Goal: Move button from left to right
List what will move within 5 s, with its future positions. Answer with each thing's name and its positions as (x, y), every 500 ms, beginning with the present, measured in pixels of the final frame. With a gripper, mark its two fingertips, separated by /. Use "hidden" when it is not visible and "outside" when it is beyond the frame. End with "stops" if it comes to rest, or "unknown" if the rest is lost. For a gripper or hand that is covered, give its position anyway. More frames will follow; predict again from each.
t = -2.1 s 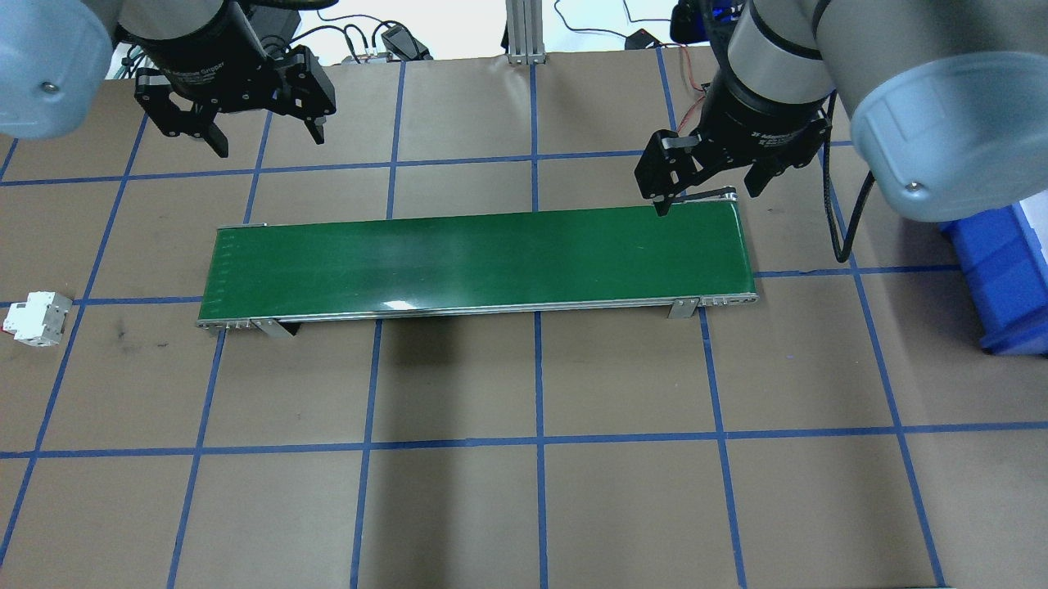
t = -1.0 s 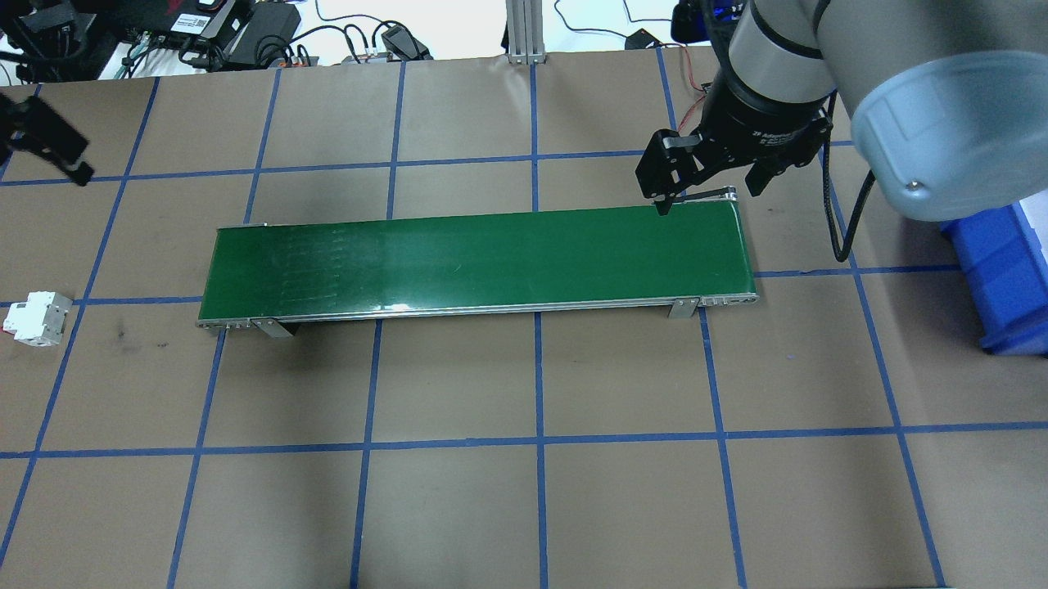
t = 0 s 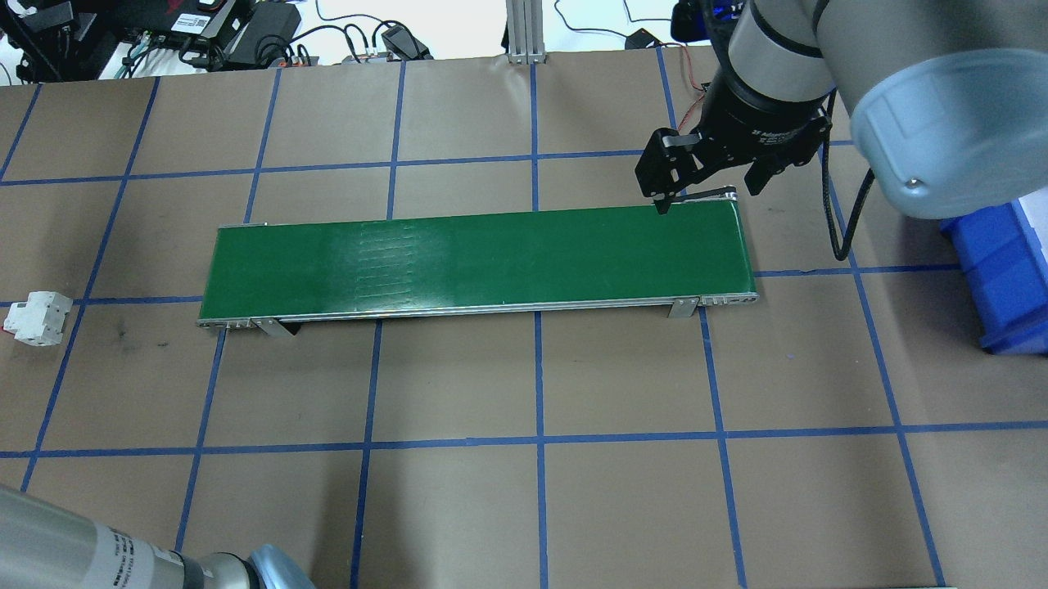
green push button with white base: hidden hidden hidden hidden hidden hidden hidden (180, 177) (226, 221) (245, 246) (253, 250)
left gripper: outside outside outside outside outside outside outside (174, 191)/(182, 165) (218, 233)/(226, 207) (234, 259)/(244, 231) (238, 265)/(248, 235)

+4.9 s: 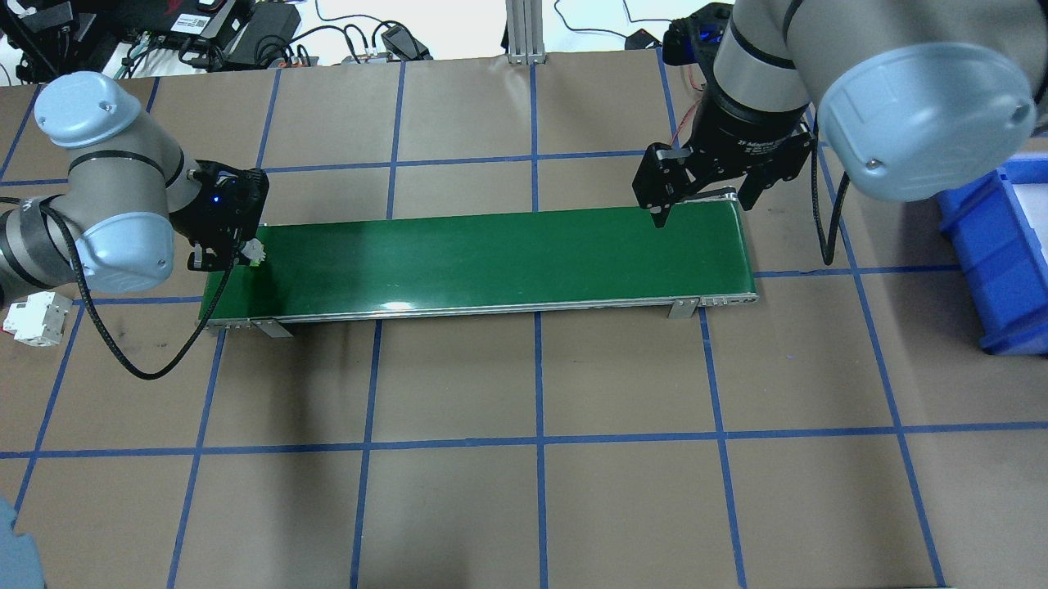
green push button with white base: (249, 250) (279, 249) (330, 247) (381, 244) (433, 241) (485, 239) (539, 236) (594, 233) (645, 231) (673, 238) (687, 243)
left gripper: (237, 263)/(247, 236) (239, 273)/(252, 227) (234, 276)/(249, 225) (246, 267)/(254, 209) (274, 259)/(274, 180) (291, 224)/(316, 171) (291, 167)/(359, 181) (259, 132)/(349, 149) (233, 121)/(331, 134) stops
right gripper: (658, 226)/(747, 209) (668, 219)/(757, 203) (670, 208)/(758, 193) (681, 204)/(768, 185) (654, 182)/(734, 165) (623, 178)/(698, 170) (597, 182)/(668, 188) (591, 196)/(659, 204) (610, 215)/(675, 219) (640, 238)/(692, 233) (671, 243)/(705, 233)

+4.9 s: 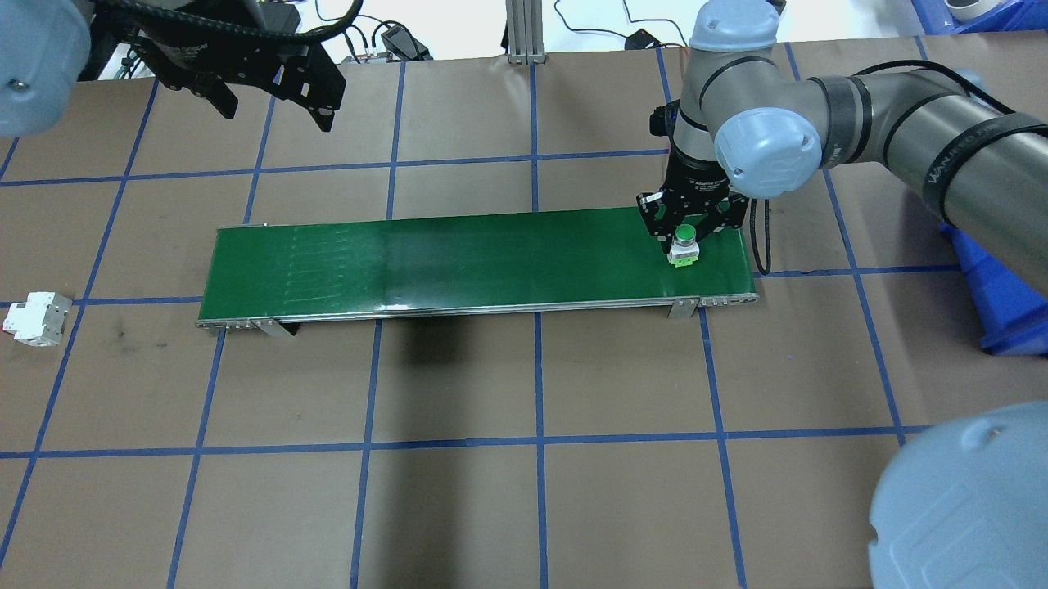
green push button with white base: (683, 247) (718, 217) (824, 187) (964, 169) hidden hidden hidden hidden hidden hidden hidden
right gripper: (666, 247)/(701, 237) (701, 216)/(737, 206) (802, 188)/(845, 174) (938, 173)/(989, 155) outside outside outside outside outside (1040, 238)/(1046, 231) (1040, 240)/(1046, 235)

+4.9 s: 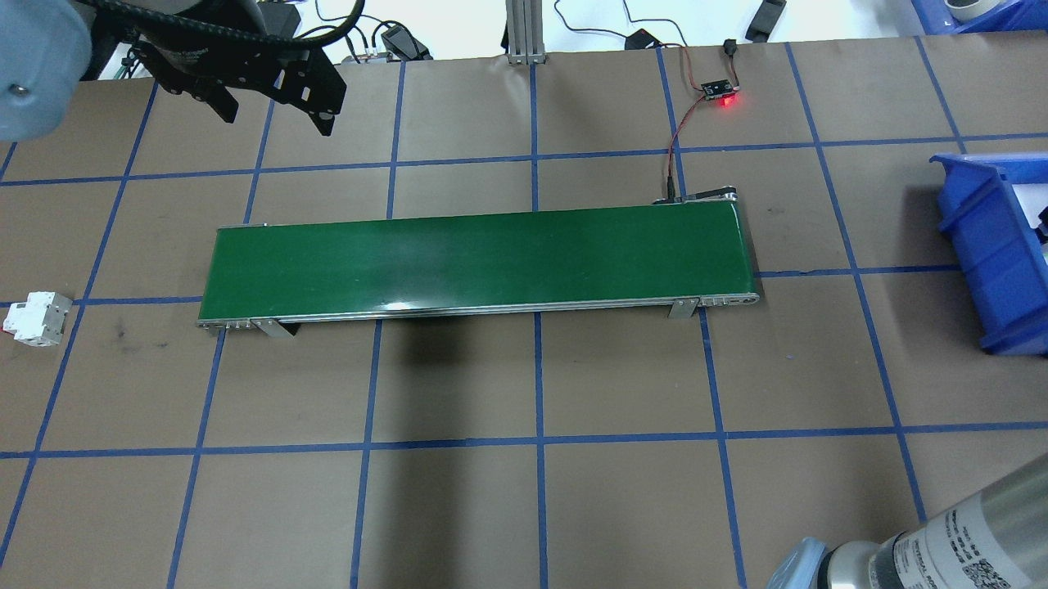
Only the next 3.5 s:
right gripper: (1040, 240)/(1046, 234) (1040, 239)/(1046, 239) (1042, 238)/(1046, 244) (1043, 214)/(1046, 212) (903, 159)/(975, 156) (722, 157)/(815, 153) (673, 175)/(766, 170) (671, 172)/(765, 167)

